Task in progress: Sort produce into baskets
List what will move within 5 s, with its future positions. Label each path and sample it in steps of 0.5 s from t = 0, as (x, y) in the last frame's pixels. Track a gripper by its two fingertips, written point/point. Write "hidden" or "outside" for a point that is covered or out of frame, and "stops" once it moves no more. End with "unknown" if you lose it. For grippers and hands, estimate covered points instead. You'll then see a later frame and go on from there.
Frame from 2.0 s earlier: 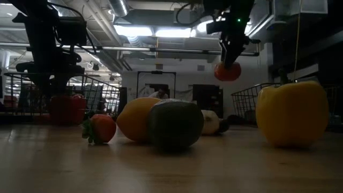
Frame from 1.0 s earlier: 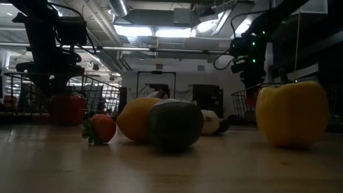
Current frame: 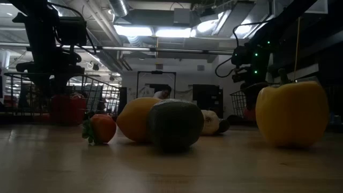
robot's left gripper: (50, 97)/(61, 100) (50, 97)/(61, 100) (50, 97)/(61, 100) (50, 97)/(61, 100) (50, 97)/(61, 100) (50, 97)/(61, 100) (64, 95)/(75, 96) (116, 63)/(125, 57) (152, 29)/(156, 20) (183, 41)/(189, 32) (186, 63)/(194, 55)
robot's right gripper: (249, 111)/(255, 107) (245, 110)/(251, 106) (245, 107)/(251, 105) (234, 81)/(240, 86) (219, 66)/(222, 77) (210, 51)/(205, 65) (224, 47)/(212, 62) (229, 53)/(217, 65) (232, 56)/(219, 66) (251, 66)/(236, 72) (258, 66)/(241, 69)

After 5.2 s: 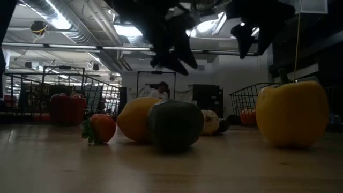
slender dark vegetable: hidden hidden hidden hidden hidden (178, 82) (140, 61) (99, 72) (83, 88) (69, 102) (61, 108)
robot's left gripper: (188, 75)/(196, 70) (185, 107)/(193, 106) (185, 121)/(193, 120) (183, 126)/(190, 126) (185, 124)/(190, 123) (181, 85)/(185, 82) (135, 65)/(140, 63) (88, 73)/(93, 74) (70, 89)/(75, 92) (62, 95)/(66, 99) (57, 96)/(63, 101)
robot's right gripper: (259, 56)/(243, 60) (263, 37)/(249, 43) (261, 37)/(247, 43) (256, 35)/(243, 41) (256, 35)/(243, 41) (255, 35)/(242, 41) (255, 35)/(242, 41) (255, 35)/(242, 41) (253, 34)/(240, 40) (253, 34)/(240, 40) (249, 32)/(238, 39)

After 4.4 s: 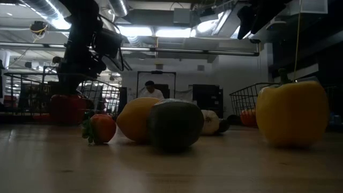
slender dark vegetable: (71, 101) (62, 107) (54, 112) (49, 116) (49, 116) (49, 116) (49, 116) (51, 116) (53, 116) (54, 116) (57, 116)
dark green cucumber: (218, 125) (218, 125) (218, 125) (218, 125) (218, 125) (218, 125) (212, 126) (207, 125) (206, 124) (206, 124) (203, 121)
white garlic bulb: (207, 122) (207, 122) (207, 122) (207, 122) (207, 122) (207, 122) hidden hidden (193, 122) stops
red bell pepper: (68, 109) (68, 109) (68, 109) (68, 109) (68, 109) (68, 109) (68, 109) (70, 109) (73, 109) (73, 109) (77, 109)
robot's left gripper: (64, 94)/(68, 98) (56, 96)/(63, 101) (57, 96)/(64, 101) (62, 97)/(69, 102) (63, 97)/(71, 103) (64, 98)/(71, 103) (64, 98)/(71, 103) (67, 98)/(75, 103) (70, 99)/(78, 103) (77, 92)/(85, 96) (111, 84)/(120, 83)
robot's right gripper: (253, 34)/(240, 40) (252, 33)/(240, 40) (240, 33)/(235, 42) (224, 64)/(229, 76) (212, 92)/(220, 103) (209, 111)/(218, 121) (201, 120)/(211, 130) (199, 122)/(209, 128) (195, 119)/(200, 123) (195, 119)/(198, 121) (195, 108)/(196, 110)

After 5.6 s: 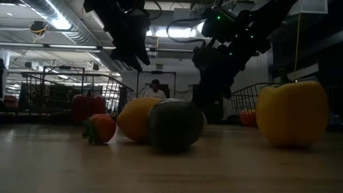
dark green cucumber: (191, 112) (172, 81) (165, 67) (161, 61) (161, 60) (159, 58) (159, 56) (160, 60) (160, 60) (151, 62) (120, 64)
robot's left gripper: (142, 71)/(149, 65) (149, 62)/(151, 55) (150, 61)/(150, 54) (149, 60)/(149, 53) (149, 59)/(148, 50) (148, 60)/(148, 51) (148, 59)/(148, 52) (148, 58)/(148, 53) (148, 58)/(148, 53) (141, 62)/(141, 58) (109, 58)/(112, 57)
robot's right gripper: (191, 103)/(193, 105) (171, 73)/(173, 76) (165, 58)/(166, 62) (159, 49)/(160, 52) (159, 49)/(160, 52) (157, 44)/(158, 48) (157, 44)/(157, 47) (157, 44)/(157, 47) (156, 43)/(158, 49) (167, 39)/(169, 51) (193, 48)/(196, 56)

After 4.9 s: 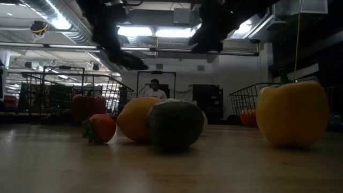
dark green cucumber: (129, 60) (87, 78) (71, 93) (68, 103) stops
robot's left gripper: (119, 58)/(121, 57) (79, 74)/(84, 75) (74, 89)/(80, 90) (69, 95)/(75, 97) (69, 95)/(79, 97) (78, 93)/(88, 95) (79, 93)/(88, 95) (80, 93)/(89, 94) (100, 72)/(109, 71) (133, 45)/(138, 34) (140, 14)/outside
robot's right gripper: (189, 43)/(192, 52) (197, 54)/(200, 61) (197, 54)/(200, 61) (197, 54)/(200, 61) (197, 54)/(200, 61) (197, 50)/(198, 59) (201, 34)/(196, 45) (204, 50)/(196, 58) (202, 73)/(195, 76) stops

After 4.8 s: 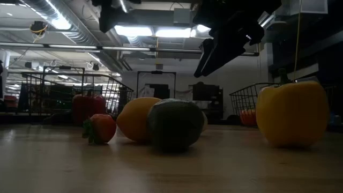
yellow lemon: (144, 120) (144, 120) (144, 120) (144, 120) (144, 120) (144, 120) (145, 119) (149, 119) (153, 118) (155, 117) (178, 108)
robot's left gripper: (139, 22)/(140, 4) (149, 15)/outside (163, 15)/outside (140, 76)/(142, 59) (140, 90)/(142, 77) (141, 93)/(148, 77) (137, 112)/(147, 100) (135, 136)/(144, 130) (140, 133)/(145, 130) (142, 131)/(147, 129) (159, 124)/(166, 120)
robot's right gripper: (202, 73)/(195, 76) (203, 72)/(196, 75) (203, 72)/(196, 75) (204, 71)/(196, 75) (203, 71)/(196, 75) (203, 71)/(196, 75) (203, 71)/(196, 75) (203, 70)/(195, 75) (204, 68)/(196, 74) (206, 66)/(197, 73) (205, 47)/(192, 58)

